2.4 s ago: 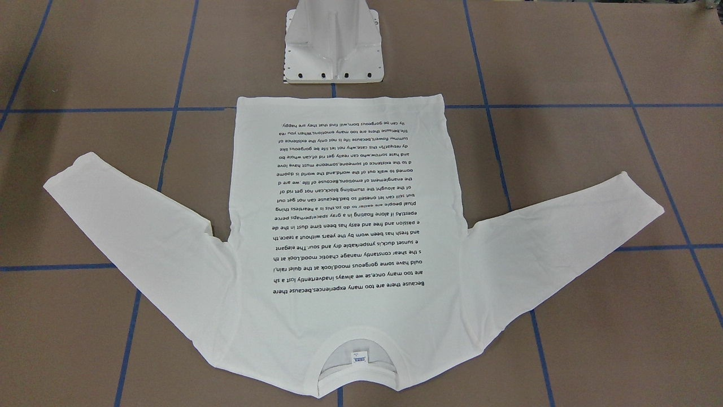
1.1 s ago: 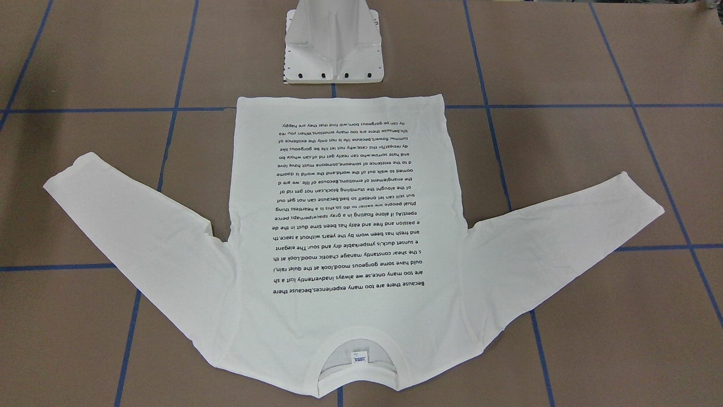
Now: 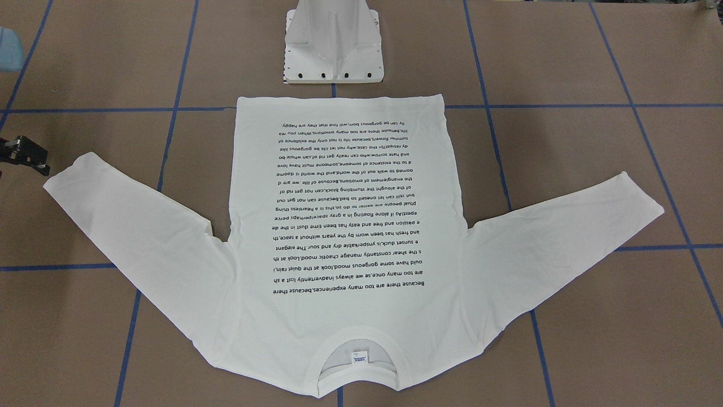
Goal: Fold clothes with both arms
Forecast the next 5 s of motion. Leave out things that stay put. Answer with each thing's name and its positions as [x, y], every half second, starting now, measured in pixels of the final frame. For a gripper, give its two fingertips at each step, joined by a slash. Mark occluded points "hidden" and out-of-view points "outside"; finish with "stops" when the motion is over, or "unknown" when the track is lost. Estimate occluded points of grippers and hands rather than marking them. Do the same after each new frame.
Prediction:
white long-sleeved shirt with black text: [348, 245] [348, 245] [348, 245] [348, 245] [348, 245] [348, 245] [350, 246] [353, 247] [356, 247] [364, 247] [372, 247]
robot's right gripper: [46, 173]/[1, 177] [70, 185]/[29, 189] [82, 184]/[43, 188] [79, 183]/[40, 185] [73, 182]/[42, 183] [68, 183]/[55, 184] [67, 179]/[66, 179] [85, 177]/[84, 177] [151, 204]/[151, 204] [244, 229]/[243, 230] [340, 224]/[339, 224]

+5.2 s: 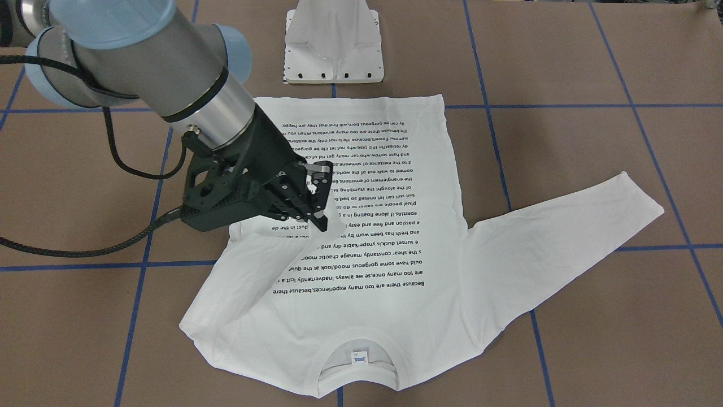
robot's left gripper: outside outside outside outside outside outside outside outside outside outside outside/[705, 179]
robot's right gripper: [363, 221]/[362, 222] [393, 234]/[392, 234] [413, 220]/[412, 220] [427, 202]/[427, 202] [427, 210]/[426, 210] [443, 227]/[442, 228] [447, 232]/[446, 232] [453, 229]/[452, 230] [477, 221]/[454, 231] [478, 213]/[435, 229] [378, 217]/[330, 228]

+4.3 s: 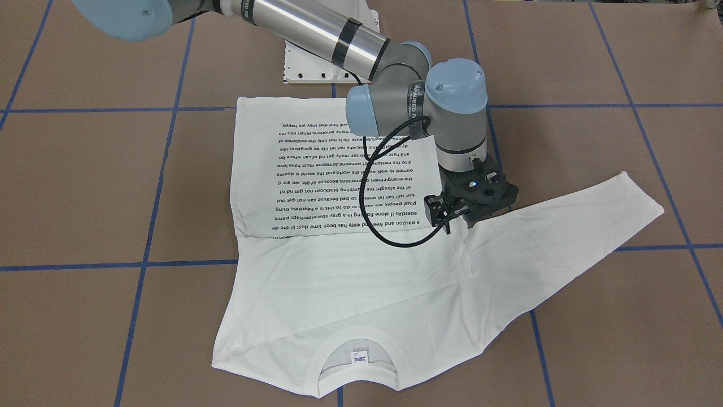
robot's left gripper: outside outside [714, 182]/[675, 183] [688, 187]/[652, 187] [678, 195]/[642, 195] [668, 200]/[633, 200] [668, 200]/[634, 200] [665, 200]/[636, 201] [658, 202]/[640, 202] [655, 202]/[641, 203] [646, 204]/[646, 204]
robot's right gripper: [486, 214]/[446, 231] [421, 214]/[374, 226] [297, 225]/[248, 232] [204, 226]/[154, 230] [149, 212]/[95, 217] [145, 206]/[91, 212] stops

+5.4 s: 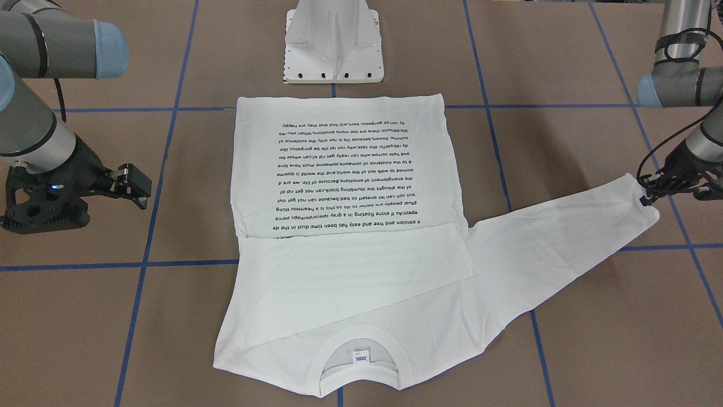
white long-sleeved shirt with black text: [385, 245] [379, 246] [373, 246] [360, 246] [352, 245] stops
robot's left gripper: [643, 204]/[643, 204] [614, 203]/[614, 203] [535, 216]/[534, 216] [424, 221]/[424, 221] [363, 199]/[362, 199] [326, 177]/[325, 177] [312, 188]/[311, 189] [291, 193]/[290, 193] [283, 198]/[282, 198] [274, 202]/[273, 202] [288, 203]/[258, 204]
robot's right gripper: [143, 205]/[89, 211] [131, 203]/[76, 209] [107, 194]/[53, 198] [86, 190]/[36, 194] [80, 192]/[30, 195] [77, 194]/[27, 197] [74, 196]/[24, 199] [75, 200]/[24, 202] [75, 207]/[26, 209] [77, 210]/[27, 213] [80, 211]/[31, 214]

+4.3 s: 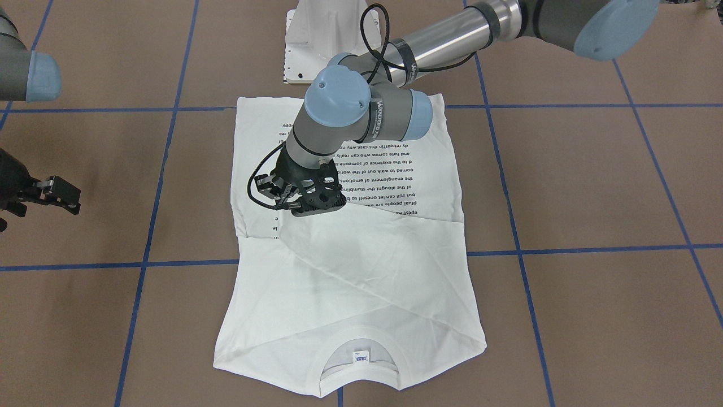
robot's left gripper: [279, 202]/[278, 202] [280, 203]/[258, 204] [315, 197]/[275, 198] [382, 161]/[343, 158] [445, 138]/[406, 134] [476, 131]/[437, 128] stops
robot's right gripper: [76, 210]/[27, 213] [78, 211]/[29, 214] [90, 207]/[43, 211] [136, 182]/[93, 186] [193, 140]/[153, 142] [241, 105]/[205, 105] [251, 98]/[217, 99] [255, 100]/[223, 100] [253, 103]/[225, 102] stops

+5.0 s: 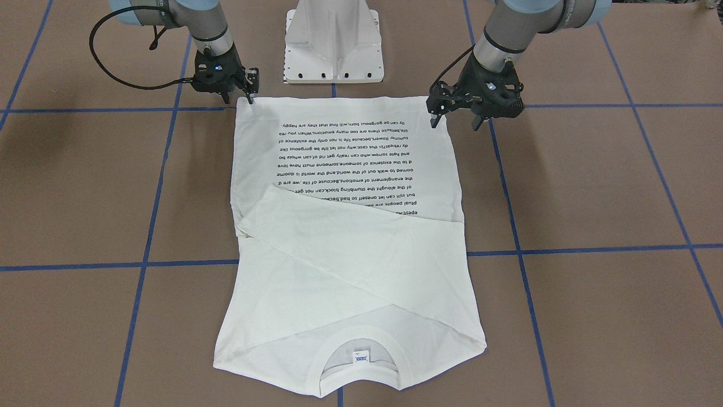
robot's left gripper: [472, 129]/[434, 126] [471, 129]/[433, 126] [471, 129]/[433, 126] [471, 129]/[433, 126] [472, 129]/[434, 126] [467, 113]/[432, 114] [446, 94]/[417, 97] [450, 103]/[424, 107] stops
robot's right gripper: [250, 102]/[230, 102] [248, 102]/[233, 102] [248, 102]/[232, 102] [243, 102]/[238, 102] [244, 100]/[243, 100] [244, 98]/[243, 98] [247, 93]/[246, 93] stops

